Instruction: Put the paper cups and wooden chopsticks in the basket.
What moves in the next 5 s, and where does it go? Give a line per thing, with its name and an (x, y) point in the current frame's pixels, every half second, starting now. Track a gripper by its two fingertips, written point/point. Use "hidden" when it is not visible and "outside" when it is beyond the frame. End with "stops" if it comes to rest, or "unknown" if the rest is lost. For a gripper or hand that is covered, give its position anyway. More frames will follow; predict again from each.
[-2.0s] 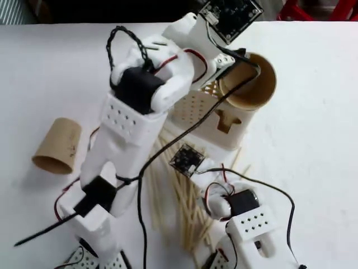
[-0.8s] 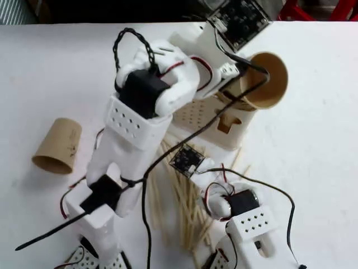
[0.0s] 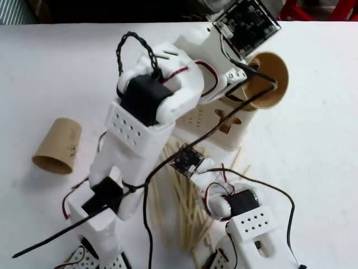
brown paper cup: (260, 83) (250, 82) (242, 83) stops
brown paper cup: (58, 146) (58, 146) (58, 146) (58, 146) (58, 146) (58, 146) (58, 146) (59, 137) (74, 127) (113, 111) (154, 99)
left gripper: (241, 90)/(258, 66) (226, 76)/(242, 54) (209, 72)/(222, 54) (153, 91)/(164, 75) (96, 132)/(98, 115) (57, 183)/(48, 164) (58, 171)/(42, 157) (52, 154)/(41, 143) (58, 139)/(50, 131) (89, 122)/(83, 114) (134, 100)/(130, 91)

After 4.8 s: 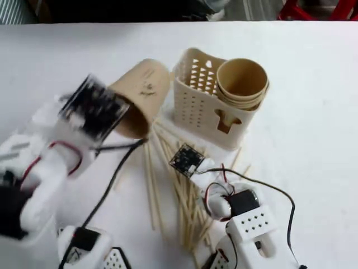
brown paper cup: (139, 99) (176, 100) (116, 171) (116, 171) (116, 171) (116, 170) (116, 171) (106, 162) (110, 165) (114, 168) (117, 171)
left gripper: (114, 106)/(110, 98) (163, 90)/(160, 82) (173, 87)/(171, 81) (114, 99)/(112, 92) (99, 145)/(96, 139) (92, 157)/(88, 152) (99, 159)/(96, 154) (83, 151)/(80, 147) (72, 137)/(69, 132) (83, 142)/(80, 137) (98, 152)/(95, 147)

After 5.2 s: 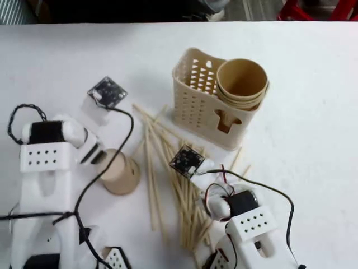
brown paper cup: (119, 172) (101, 163) (90, 158) (89, 159) (87, 161) (84, 157) (98, 129) (145, 97) (209, 70) (249, 74) (249, 81)
left gripper: (105, 156)/(101, 151) (82, 151)/(80, 145) (72, 150)/(70, 143) (81, 152)/(77, 144) (91, 155)/(83, 146) (90, 148)/(83, 142) (96, 122)/(91, 117) (135, 93)/(130, 88) (189, 69)/(183, 65) (232, 70)/(226, 65) (237, 72)/(232, 66)

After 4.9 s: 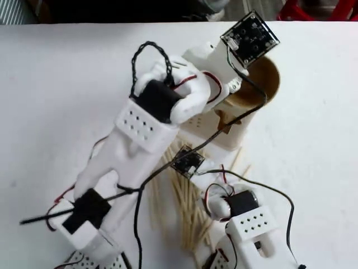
brown paper cup: (251, 82) (243, 77) (237, 75) (241, 76) (242, 80) stops
left gripper: (237, 76)/(232, 70) (238, 55)/(233, 49) (239, 59)/(232, 52) (239, 58)/(236, 50) (215, 59)/(223, 46) (169, 85)/(175, 72) (127, 113)/(128, 105) (85, 141)/(80, 138) (76, 159)/(69, 158) (77, 167)/(70, 166) (77, 167)/(70, 166)
right gripper: (190, 186)/(196, 181) (190, 186)/(196, 181) (190, 186)/(196, 181) (190, 186)/(196, 181) (190, 186)/(196, 181) (190, 184)/(196, 180) (188, 176)/(194, 172) (186, 169)/(193, 164) (166, 161)/(176, 154) (157, 157)/(170, 148) (156, 158)/(170, 149)

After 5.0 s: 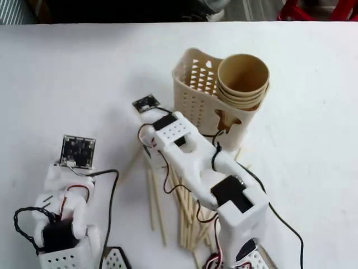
wooden chopstick: (169, 170) (172, 169) (163, 157) (152, 136) (158, 91) (202, 35) hidden hidden hidden hidden hidden
wooden chopstick: (171, 160) (171, 161) (167, 161) (164, 162) (164, 162) (164, 162) (164, 162) (164, 162) (164, 161) (163, 160) (162, 153)
wooden chopstick: (166, 141) (165, 142) (161, 145) (158, 147) (158, 147) (158, 147) (158, 147) (158, 147) (158, 147) (158, 147) (156, 141)
right gripper: (156, 158)/(170, 149) (161, 152)/(167, 148) (153, 137)/(158, 135) (144, 115)/(149, 113) (156, 69)/(163, 67) (211, 17)/(220, 14) (216, 32)/(232, 30) (169, 101)/(182, 95) (156, 127)/(166, 122) (155, 139)/(163, 135) (154, 144)/(160, 141)

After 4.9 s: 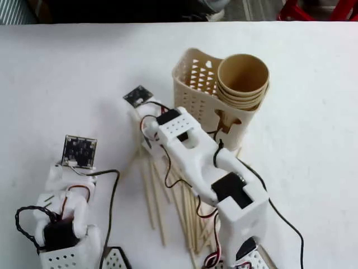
wooden chopstick: (163, 159) (158, 122) (163, 70) (190, 39) (201, 35) (206, 26) (203, 44) (199, 65) (197, 76) stops
wooden chopstick: (158, 147) (150, 108) (153, 50) (188, 26) (200, 24) (206, 17) (204, 37) (197, 61) (192, 75) stops
left gripper: (77, 167)/(70, 166) (77, 167)/(70, 166) (77, 167)/(70, 166) (77, 167)/(70, 166) (77, 167)/(70, 166) (77, 167)/(70, 166) (77, 167)/(70, 166) (77, 167)/(70, 166) (73, 161)/(66, 159) (78, 151)/(69, 147) (121, 160)/(119, 152)
right gripper: (154, 149)/(160, 146) (153, 119)/(159, 116) (160, 70)/(167, 67) (184, 29)/(191, 27) (195, 20)/(203, 18) (201, 5)/(210, 3) (200, 29)/(211, 28) (194, 65)/(203, 63) (189, 114)/(195, 113) (205, 142)/(211, 141) (212, 140)/(218, 138)

